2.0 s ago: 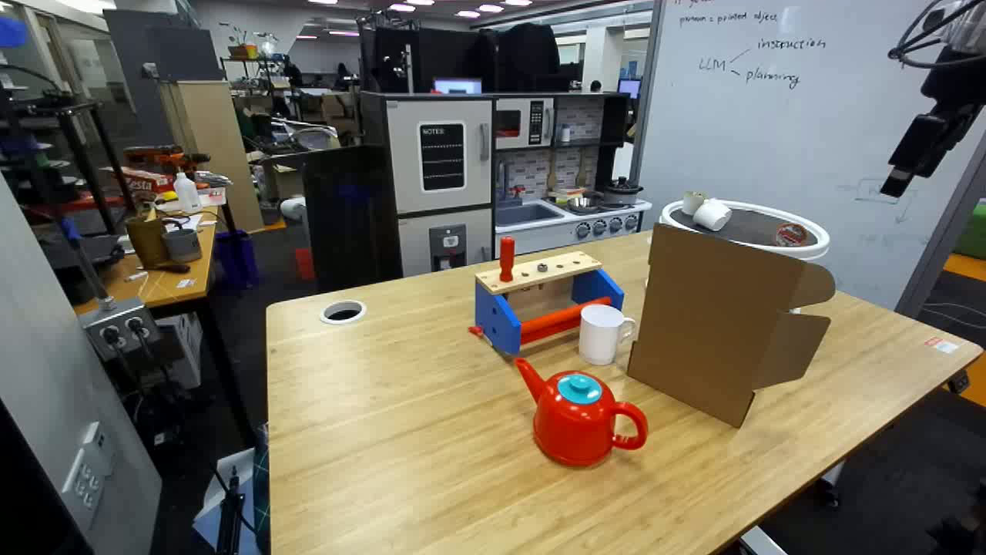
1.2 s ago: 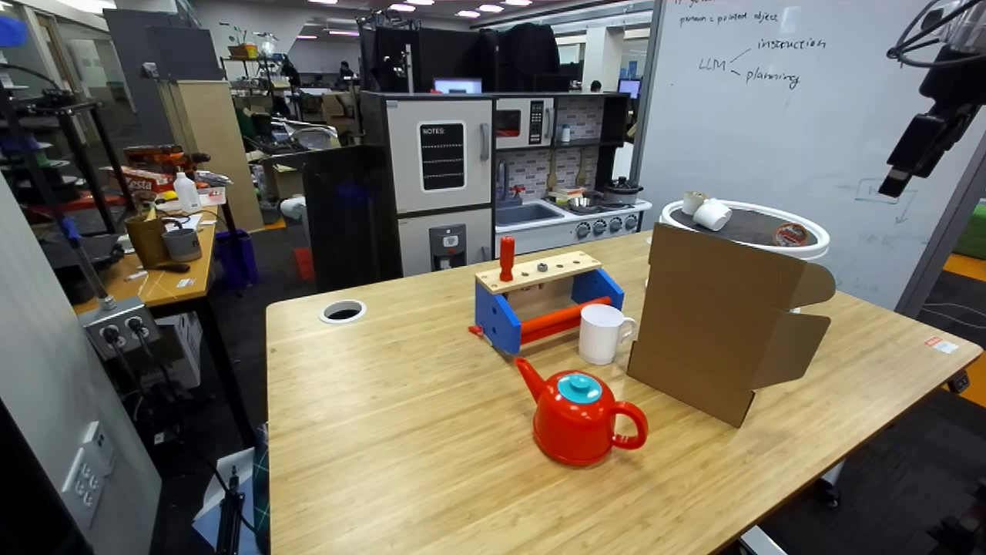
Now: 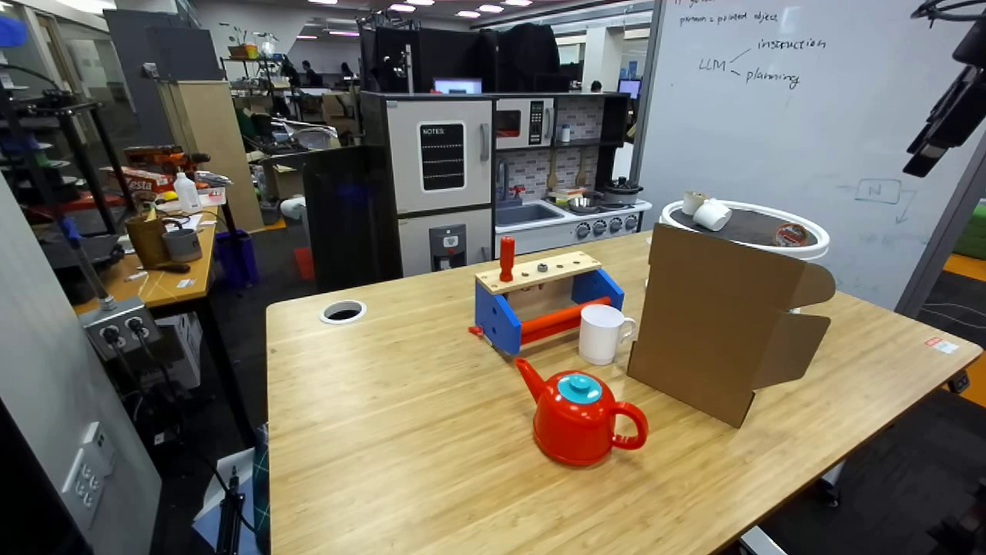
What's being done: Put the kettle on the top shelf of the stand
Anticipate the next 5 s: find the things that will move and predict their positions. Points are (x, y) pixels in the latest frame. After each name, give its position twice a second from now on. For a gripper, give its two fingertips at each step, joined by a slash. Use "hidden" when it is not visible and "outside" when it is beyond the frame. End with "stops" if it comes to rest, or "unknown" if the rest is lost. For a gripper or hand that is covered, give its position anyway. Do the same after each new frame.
gripper: (915, 155)/(914, 174) (934, 196)/(969, 223) (972, 223)/outside (984, 235)/outside (984, 238)/outside (984, 300)/outside outside outside outside outside (913, 439)/outside

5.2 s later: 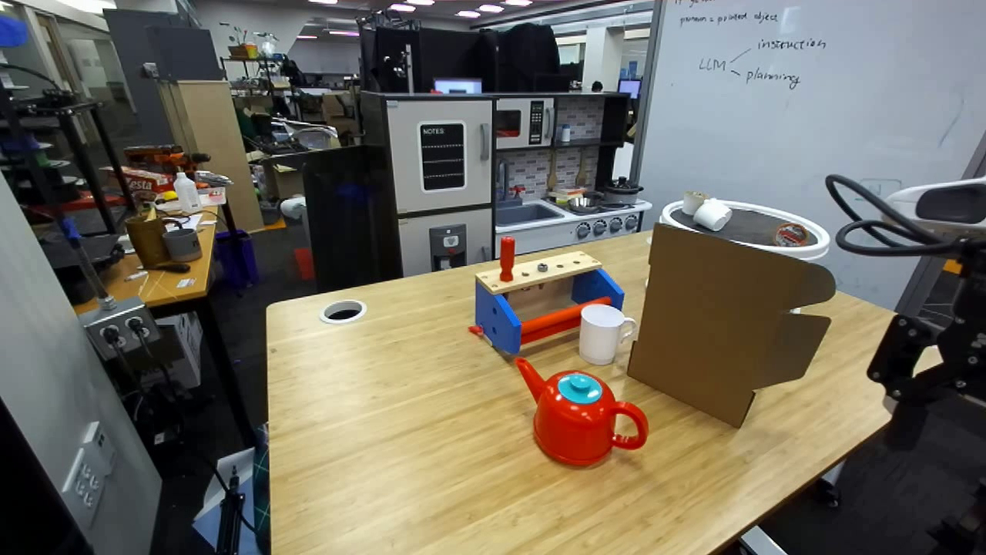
gripper: (902, 453)/outside (896, 456)/outside (873, 431)/outside (843, 401)/(953, 474) (813, 406)/(929, 494) (731, 310)/(828, 389) (673, 234)/(728, 300) (668, 207)/(738, 263) (669, 208)/(740, 264) (669, 208)/(740, 264) (666, 208)/(729, 262)

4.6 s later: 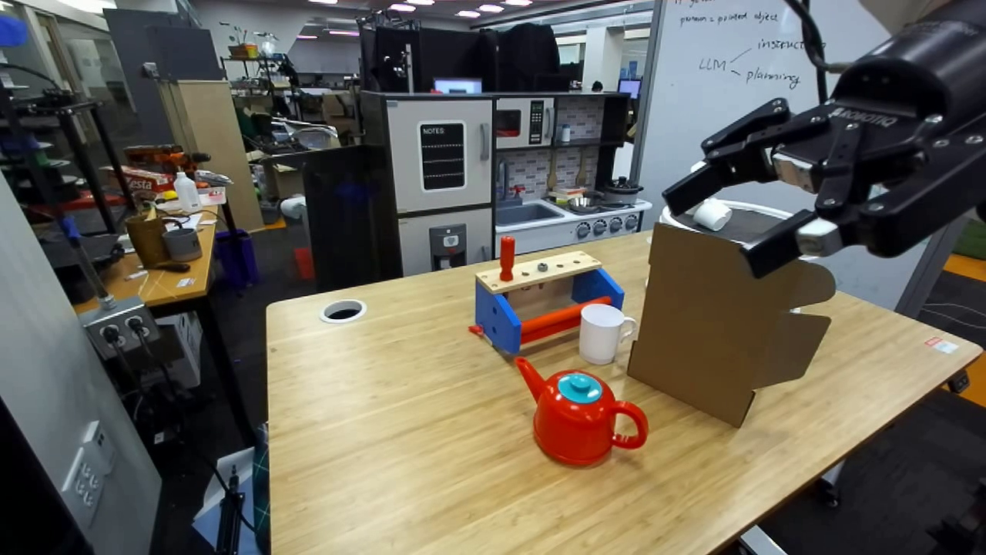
gripper: (669, 208)/(740, 264) (662, 208)/(718, 260) (645, 226)/(672, 278) (631, 219)/(646, 259) (628, 209)/(641, 246) (629, 217)/(642, 255) (647, 264)/(657, 300) (651, 311)/(660, 352) (659, 330)/(657, 367) (673, 367)/(670, 407) (675, 377)/(670, 417)

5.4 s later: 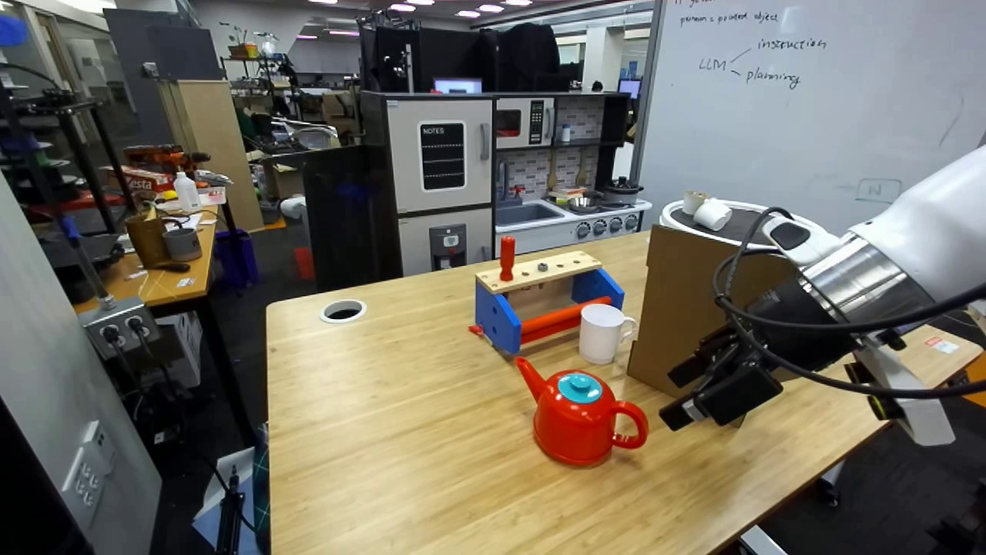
gripper: (674, 383)/(668, 422) (674, 382)/(668, 421) (683, 370)/(671, 402) (681, 418)/(679, 464) (677, 411)/(671, 453) (673, 420)/(666, 465) (668, 408)/(661, 450) (660, 403)/(654, 446) (655, 400)/(652, 445) (656, 404)/(655, 451) (649, 401)/(648, 447)

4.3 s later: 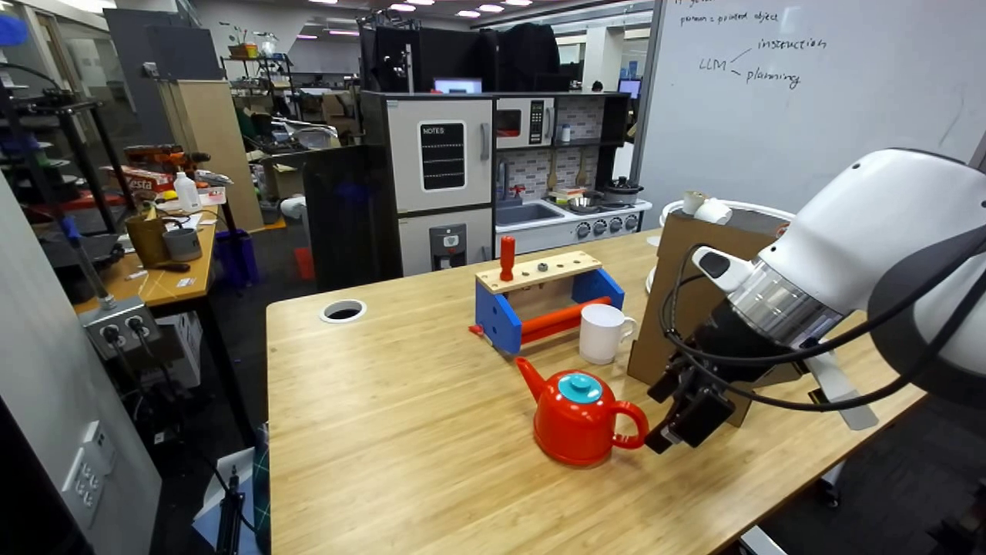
gripper: (654, 400)/(653, 446) (656, 405)/(655, 452) (647, 399)/(645, 445) (655, 395)/(650, 441) (649, 398)/(643, 443) (649, 398)/(643, 444) (631, 400)/(627, 444) (629, 399)/(626, 440) (631, 401)/(627, 442) (628, 414)/(626, 441) (628, 428)/(627, 435)

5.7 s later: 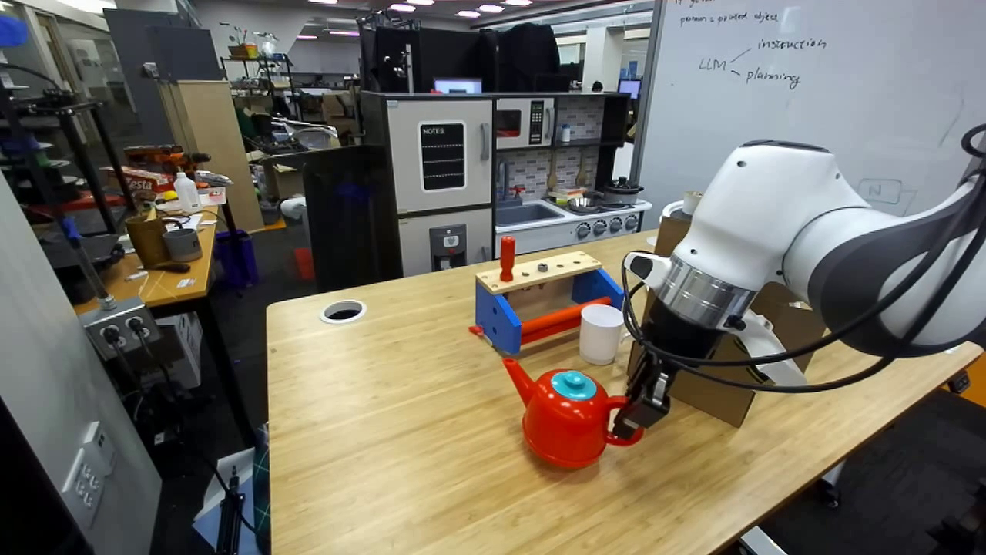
red kettle with teal lid: (569, 416) (560, 389) (545, 358) (533, 310) (538, 250) (563, 198) (628, 163) (686, 155) (721, 192) (738, 207) (763, 217)
gripper: (621, 428)/(620, 435) (611, 400)/(610, 408) (600, 373)/(599, 381) (574, 331)/(573, 339) (572, 271)/(570, 277) (604, 215)/(602, 220) (670, 170)/(667, 175) (735, 156)/(731, 160) (764, 228)/(758, 230) (777, 234)/(770, 236) (802, 242)/(794, 243)

